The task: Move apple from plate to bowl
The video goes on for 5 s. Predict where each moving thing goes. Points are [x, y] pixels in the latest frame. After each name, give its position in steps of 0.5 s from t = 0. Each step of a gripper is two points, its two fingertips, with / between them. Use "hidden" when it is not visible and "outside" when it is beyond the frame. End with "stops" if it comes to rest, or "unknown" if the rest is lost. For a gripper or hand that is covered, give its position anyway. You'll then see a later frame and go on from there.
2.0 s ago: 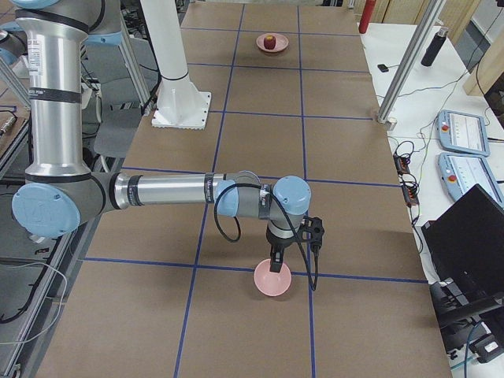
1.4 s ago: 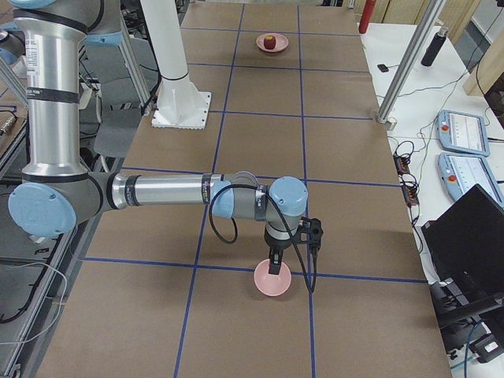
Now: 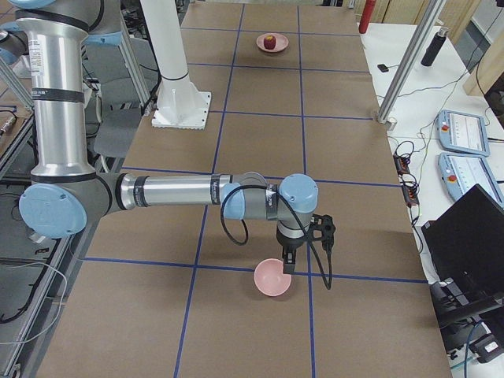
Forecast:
pink bowl: [272, 278] [272, 278] [272, 278] [272, 278] [273, 278] [275, 272] [279, 260] [292, 207] [304, 154] [316, 103] [305, 106]
robot's left gripper: outside outside outside outside outside outside outside outside outside outside/[299, 1] outside/[301, 1]
robot's right gripper: [288, 239]/[287, 267] [281, 262]/[281, 291] [274, 271]/[275, 299] [268, 272]/[269, 300] [272, 274]/[273, 302] [271, 281]/[272, 295] [282, 274]/[282, 275] [316, 234]/[317, 235] [335, 157]/[335, 158] [311, 116]/[310, 117] [287, 113]/[287, 113]

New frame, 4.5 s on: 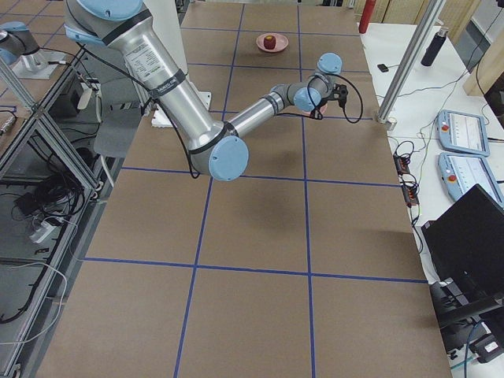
pink bowl: [317, 103] [306, 106] [295, 108] [289, 109] stops
robot's left gripper: outside/[299, 1] outside/[301, 1] outside/[301, 1] outside/[301, 1] [301, 3]/[301, 7] [286, 22]/[286, 28] [274, 31]/[274, 39] [271, 33]/[271, 40] [270, 33]/[270, 41] stops
robot's right gripper: [312, 117]/[312, 117] [288, 113]/[288, 113] [287, 114]/[287, 115] [289, 112]/[289, 115] [299, 101]/[298, 115] [312, 112]/[310, 128] [312, 120]/[311, 136] [312, 121]/[311, 137] stops

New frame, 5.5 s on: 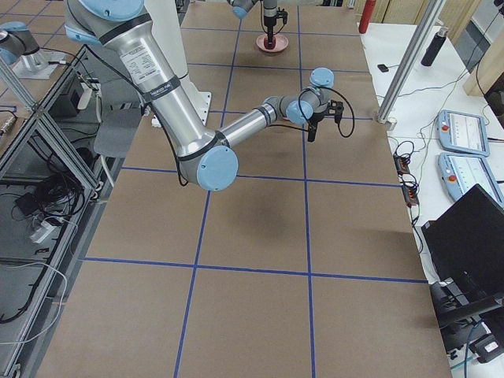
red apple: [269, 42] [275, 45] [280, 47] [286, 55] [294, 81] [292, 94] [289, 103] [288, 104] stops
robot's left gripper: [270, 37]/[270, 45] [269, 34]/[268, 40] [278, 35]/[279, 43] [286, 52]/[289, 59] [292, 76]/[297, 83] [293, 93]/[298, 101] [287, 99]/[291, 108] [285, 101]/[289, 110] [286, 102]/[290, 110] [288, 99]/[293, 110] [291, 91]/[295, 100]
robot's right gripper: [311, 124]/[309, 140] [310, 123]/[308, 139] [309, 124]/[308, 141] [307, 129]/[306, 147] [307, 135]/[306, 152] [307, 136]/[307, 153] [308, 136]/[307, 153] stops

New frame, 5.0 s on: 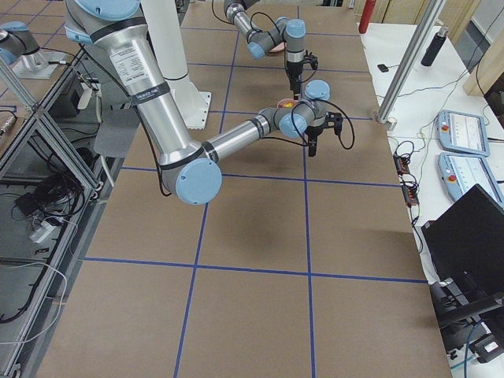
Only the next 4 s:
robot's left gripper: [292, 90]/[295, 99] [297, 59]/[297, 67] [313, 20]/[310, 29] outside/[309, 1] outside outside stops
robot's right gripper: [310, 138]/[310, 155] [314, 140]/[315, 158] [327, 167]/[330, 185] [327, 202]/[329, 226] [314, 223]/[312, 250] [304, 234]/[300, 261] [296, 242]/[293, 270] stops

